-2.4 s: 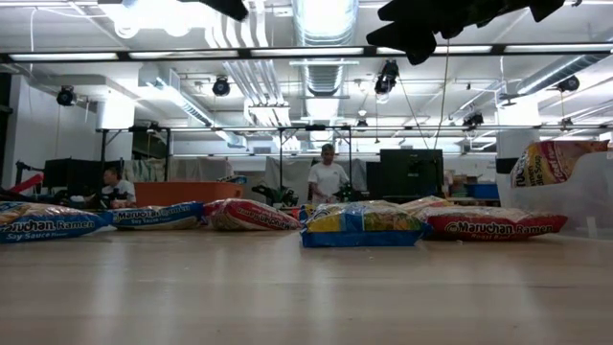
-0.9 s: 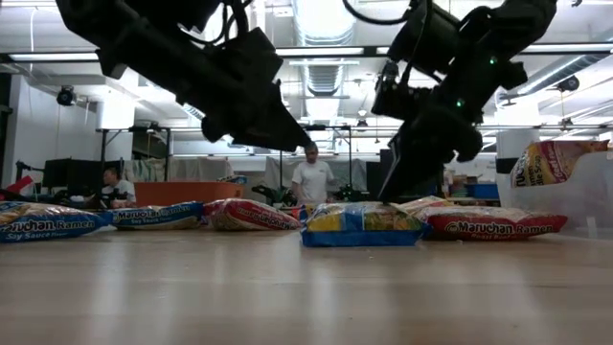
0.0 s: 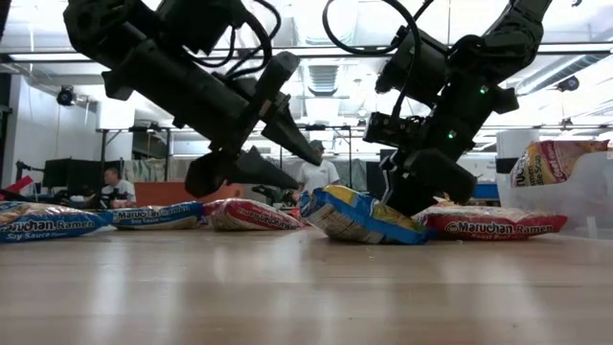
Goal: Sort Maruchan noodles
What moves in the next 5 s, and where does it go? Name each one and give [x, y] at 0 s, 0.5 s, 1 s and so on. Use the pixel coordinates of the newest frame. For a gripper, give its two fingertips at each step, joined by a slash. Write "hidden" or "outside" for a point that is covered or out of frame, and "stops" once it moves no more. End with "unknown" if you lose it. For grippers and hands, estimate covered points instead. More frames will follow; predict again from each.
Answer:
blue ramen packet: [364, 217] [364, 217] [366, 215] [372, 213] [378, 213] [373, 202] [310, 155] [230, 123] [190, 146] [189, 170] [193, 180]
robot's left gripper: [297, 183]/[315, 163] [292, 194]/[313, 169] [300, 221]/[327, 185] [324, 223]/[351, 190] [332, 213]/[341, 203] [338, 197]/[338, 197] [299, 126]/[299, 126] [228, 94]/[228, 94] [193, 136]/[193, 136] [197, 156]/[197, 156] [192, 174]/[192, 174]
robot's right gripper: [380, 233]/[380, 233] [380, 234]/[380, 234] [380, 234]/[380, 234] [381, 234]/[381, 234] [379, 221]/[379, 221] [381, 163]/[381, 163] [386, 77]/[386, 77] [395, 81]/[395, 81] [394, 101]/[394, 101] [395, 116]/[395, 116] [401, 123]/[401, 123]

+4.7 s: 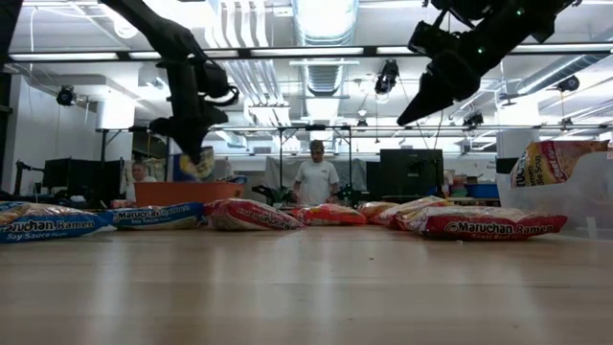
blue ramen packet: [193, 173] [193, 184] [194, 187] [193, 191] [182, 190] [165, 188] [157, 187] [156, 187] [154, 190] stops
robot's left gripper: [194, 164]/[194, 164] [190, 178]/[191, 178] [190, 167]/[200, 168] [197, 175]/[207, 177] [195, 195]/[200, 196] [164, 171]/[167, 174] [160, 178]/[164, 181] [165, 166]/[169, 169] [155, 185]/[159, 188] [159, 166]/[164, 170] [188, 126]/[196, 130]

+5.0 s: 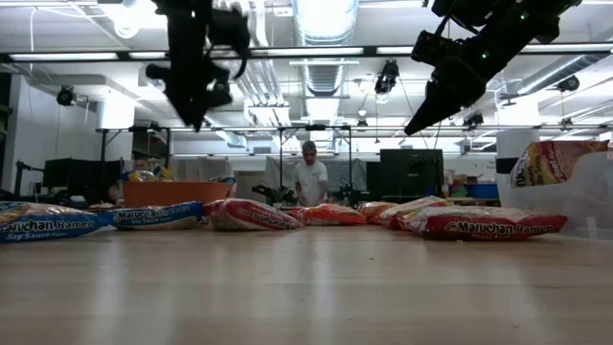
dark red ramen packet: [252, 216] [252, 216] [252, 216] [252, 216] [252, 216] [252, 216] [251, 216] [250, 216] [230, 216] [224, 217] [224, 217]
robot's left gripper: [188, 126]/[196, 130] [263, 90]/[261, 90] [270, 97]/[268, 100] [268, 116]/[267, 117] [250, 110]/[249, 109] [230, 124]/[229, 124] [229, 121]/[228, 122] [230, 121]/[229, 121] [244, 104]/[243, 104] [254, 87]/[254, 86] [276, 123]/[278, 120]
robot's right gripper: [407, 130]/[407, 130] [407, 138]/[407, 138] [389, 173]/[389, 173] [359, 161]/[359, 161] [349, 180]/[350, 180] [321, 182]/[333, 184] [319, 216]/[327, 212] [327, 216]/[327, 216] [323, 187]/[324, 188] [340, 159]/[340, 175] [360, 202]/[353, 208]

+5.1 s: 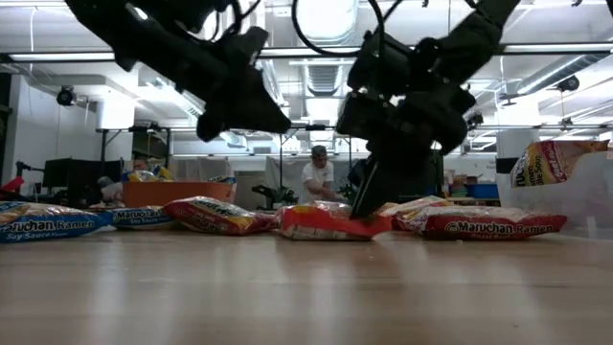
orange-red ramen packet: [334, 220] [329, 219] [327, 219] [328, 219] [330, 219] [334, 219] [345, 191] [327, 122] [271, 46] [209, 3] hidden
robot's left gripper: [285, 128]/[287, 125] [304, 135]/[309, 127] [268, 194]/[293, 171] [275, 218]/[304, 197] [286, 220]/[309, 205] [294, 213]/[300, 210] [321, 174]/[324, 172] [312, 87]/[314, 87] [256, 18]/[257, 17] outside outside
robot's right gripper: [359, 207]/[354, 212] [362, 229]/[362, 229] [362, 239]/[362, 239] [363, 240]/[363, 240] [364, 241]/[363, 241] [368, 206]/[368, 207] [369, 93]/[368, 94] [386, 59]/[385, 59] [387, 65]/[387, 66] [387, 68]/[386, 68] [380, 78]/[380, 78]

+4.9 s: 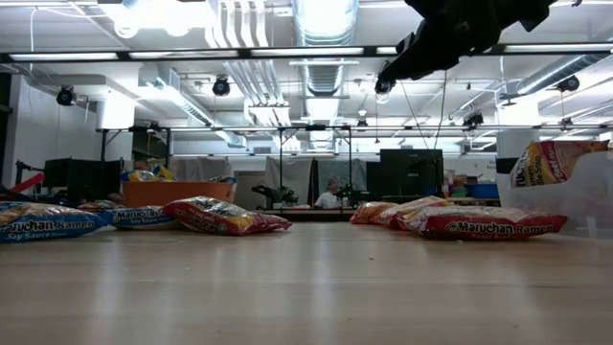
robot's left gripper: outside outside outside outside outside outside outside outside [244, 175]/[246, 183] [303, 202]/[304, 202] [228, 211]/[229, 213]
robot's right gripper: [382, 76]/[382, 76] [376, 84]/[376, 84] [374, 82]/[373, 82] [374, 82]/[373, 83] [374, 82]/[373, 83] [373, 82]/[373, 82] [373, 82]/[373, 82] [373, 82]/[373, 82] [372, 88]/[372, 89] stops

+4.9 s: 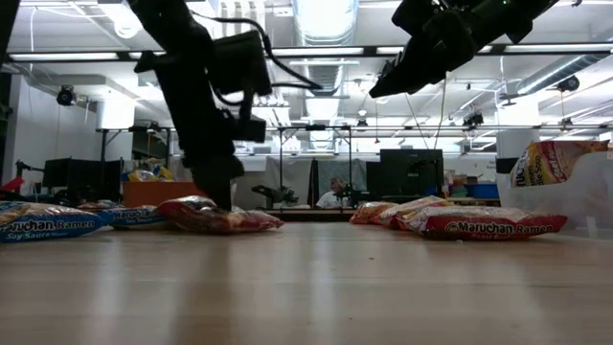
dark red ramen packet: [216, 217] [299, 220] [349, 222] [349, 222] [349, 222] [341, 222] [337, 221] [333, 219] [329, 218] [324, 216] [320, 215]
robot's left gripper: [226, 206]/[226, 208] [305, 182]/[306, 182] [297, 154]/[297, 155] [295, 167]/[293, 167] [297, 189]/[296, 190] [271, 213]/[270, 214] [272, 204]/[270, 205] [306, 186]/[304, 185] [297, 226]/[295, 227] [289, 231]/[287, 231] [289, 231]/[287, 231]
robot's right gripper: [372, 92]/[372, 92] [373, 92]/[373, 93] [374, 95]/[374, 96] [361, 70]/[361, 71] [360, 59]/[360, 60] [371, 85]/[372, 86] [352, 118]/[356, 124] [375, 161]/[386, 171] [365, 181]/[381, 195] [333, 191]/[353, 209] [321, 208]/[335, 219]

